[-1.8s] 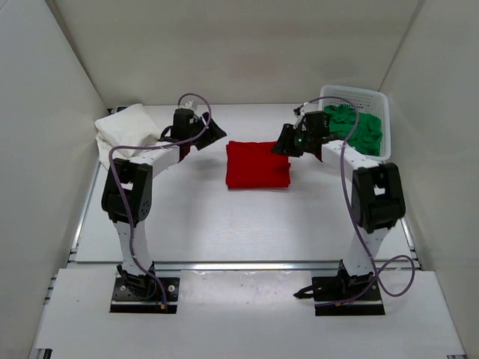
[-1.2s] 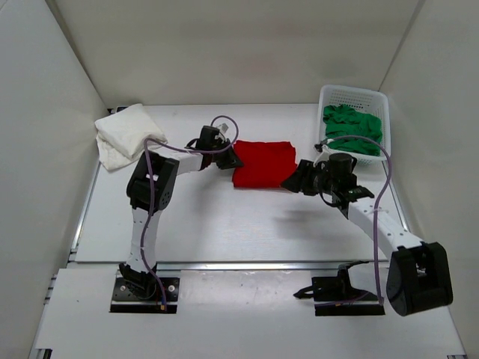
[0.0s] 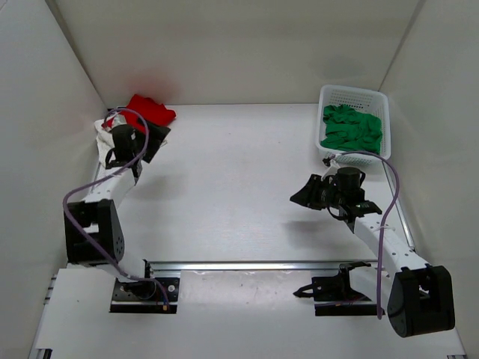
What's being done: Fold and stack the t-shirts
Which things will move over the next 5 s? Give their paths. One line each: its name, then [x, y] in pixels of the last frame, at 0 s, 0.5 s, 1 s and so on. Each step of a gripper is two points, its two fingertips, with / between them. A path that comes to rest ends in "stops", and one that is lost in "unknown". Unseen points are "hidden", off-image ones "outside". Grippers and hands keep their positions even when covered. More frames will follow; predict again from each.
green t-shirt: [352, 130] [352, 130] [351, 130] [350, 130] [342, 101] [297, 118] [252, 187] [253, 198] [253, 203] [250, 201] [245, 199]
robot's left gripper: [158, 145]/[168, 129] [233, 172]/[251, 169] [231, 207]/[248, 206] [229, 206]/[246, 205] [225, 192]/[240, 188] [190, 176]/[200, 165] [179, 172]/[193, 162] [193, 212]/[213, 211] [204, 222]/[218, 222] [212, 205]/[212, 205] [201, 145]/[201, 145]
robot's right gripper: [291, 198]/[295, 199] [327, 133]/[329, 134] [342, 124]/[356, 128] [343, 126]/[346, 127] [367, 64]/[370, 65] [301, 52]/[303, 49] [291, 148]/[297, 153] [284, 185]/[290, 185] [270, 181]/[285, 179] [280, 173]/[282, 173] [282, 137]/[289, 136]

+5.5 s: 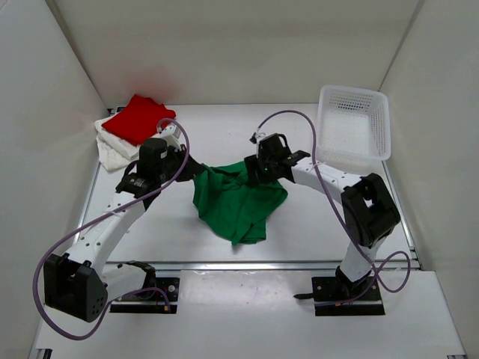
green t-shirt: [239, 200] [239, 199] [233, 166] [229, 153] [235, 158] [251, 172] [252, 171] [251, 171] stops
robot's left gripper: [203, 167]/[203, 167] [204, 170]/[204, 170] [189, 130]/[189, 130] [133, 46]/[133, 46] [151, 83]/[151, 83] [181, 121]/[195, 118] [191, 179]/[191, 179] [191, 228]/[196, 223] [198, 225]/[202, 222] [201, 221]/[201, 221] [198, 201]/[198, 201]
robot's right gripper: [250, 183]/[265, 178] [255, 167]/[259, 166] [265, 138]/[267, 137] [254, 142]/[257, 140] [298, 111]/[300, 111] [290, 108]/[303, 111] [288, 150]/[290, 150] [299, 201]/[301, 201] [303, 201]/[304, 201] [315, 200]/[323, 203] [315, 200]/[324, 206]

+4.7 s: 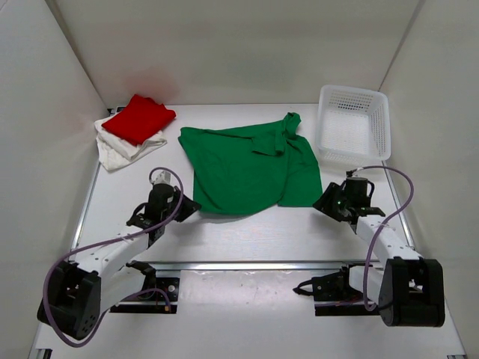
green t-shirt: [251, 167] [251, 167] [251, 167] [251, 161] [257, 155] [247, 163] [231, 169] [235, 165] [238, 161] [242, 176] [242, 177]
robot's left gripper: [199, 205]/[199, 205] [199, 202]/[199, 202] [201, 203]/[201, 203] [203, 189]/[203, 189] [152, 100]/[152, 100] [146, 100]/[146, 100] [150, 72]/[150, 72] [132, 68]/[132, 68] [162, 196]/[162, 196] [162, 209]/[162, 209] [161, 204]/[161, 204]
robot's right gripper: [314, 205]/[324, 210] [318, 200]/[325, 205] [320, 201]/[326, 205] [319, 204]/[321, 205] [348, 113]/[351, 113] [314, 87]/[317, 87] [313, 58]/[316, 58] [344, 75]/[347, 75] [312, 205]/[314, 205] [308, 236]/[310, 236] [320, 220]/[322, 221]

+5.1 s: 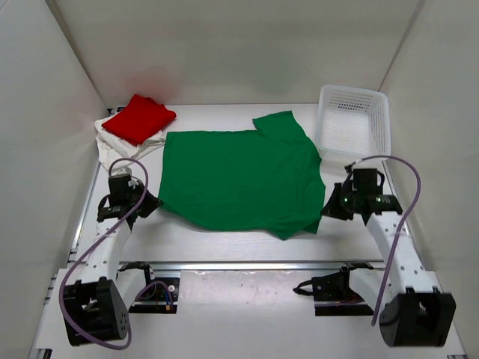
green t-shirt: [242, 177] [242, 168] [242, 164] [242, 163] [242, 162] [242, 162] [242, 162] [240, 169] [242, 179] stops
robot's left gripper: [161, 201]/[161, 201] [160, 194]/[160, 194] [159, 195]/[159, 195] [159, 193]/[159, 193] [154, 189]/[159, 179] [160, 207]/[165, 199] [168, 201]/[168, 201] [160, 207]/[160, 207] [148, 220]/[163, 204] [205, 202]/[205, 202] [204, 208]/[204, 208]
robot's right gripper: [321, 212]/[323, 213] [313, 173]/[315, 174] [307, 156]/[309, 156] [305, 151]/[307, 151] [303, 149]/[311, 151] [318, 187]/[324, 191] [319, 199]/[321, 201] [323, 206]/[324, 207] [318, 215]/[329, 224] [284, 205]/[286, 205] [281, 205]/[283, 205]

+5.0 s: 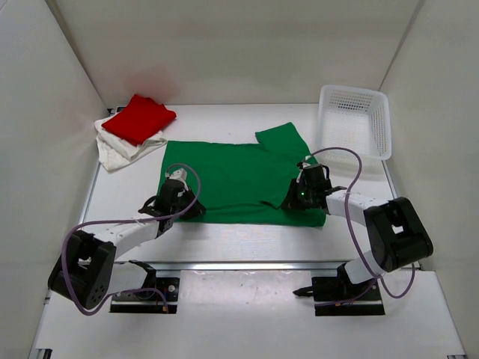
green t-shirt: [242, 179] [242, 179] [242, 179] [241, 179] [241, 179] [241, 180] [243, 180] [244, 183] [241, 192] stops
robot's left gripper: [204, 208]/[204, 208] [203, 209]/[203, 209] [222, 213]/[222, 213] [223, 214]/[223, 214] [221, 215]/[221, 215] [209, 207]/[209, 207] [192, 220]/[192, 220] [212, 215]/[212, 215] [202, 230]/[202, 230] [200, 207]/[201, 207] [204, 188]/[204, 188]
robot's right gripper: [281, 205]/[283, 205] [271, 174]/[273, 175] [280, 197]/[282, 198] [277, 204]/[278, 204] [267, 167]/[269, 167] [272, 209]/[273, 209] [289, 218]/[290, 218] [260, 211]/[261, 211] [250, 229]/[252, 229] [261, 203]/[263, 203] [283, 162]/[285, 163]

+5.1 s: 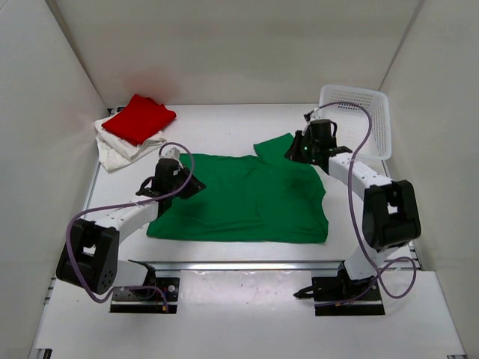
robot's left gripper: [204, 186]/[204, 186] [200, 164]/[200, 164] [172, 155]/[177, 152] [164, 159]/[171, 155] [161, 157]/[169, 154] [164, 152]/[174, 149] [170, 151]/[170, 151] [170, 152]/[170, 152] [166, 153]/[166, 153] [166, 156]/[174, 152] [166, 149]/[172, 147]
robot's right gripper: [285, 155]/[287, 156] [295, 136]/[297, 137] [297, 124]/[304, 125] [285, 132]/[294, 133] [284, 136]/[293, 137] [282, 135]/[289, 136] [284, 135]/[287, 136] [286, 138]/[287, 138] [291, 158]/[294, 158] [293, 174]/[295, 174] [291, 171]/[293, 171]

